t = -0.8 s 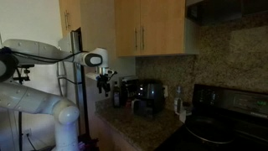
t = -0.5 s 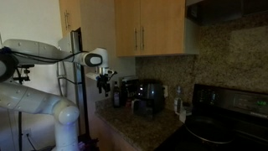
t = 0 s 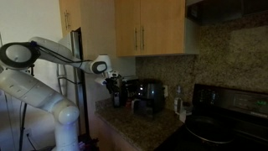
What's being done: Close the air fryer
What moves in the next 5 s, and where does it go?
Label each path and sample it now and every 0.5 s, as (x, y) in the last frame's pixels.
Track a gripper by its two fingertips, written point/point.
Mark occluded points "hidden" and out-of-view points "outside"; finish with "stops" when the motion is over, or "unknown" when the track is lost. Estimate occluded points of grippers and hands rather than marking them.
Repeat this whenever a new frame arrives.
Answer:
robot gripper: (119, 96)/(111, 95) (122, 98)/(114, 97) (128, 99)/(121, 99) (134, 101)/(127, 100) (137, 101)/(129, 100) (139, 100)/(132, 100) (141, 100)/(134, 99) (142, 101)/(136, 100) (144, 100)/(138, 100) (142, 103)/(137, 102) (132, 113)/(127, 110)

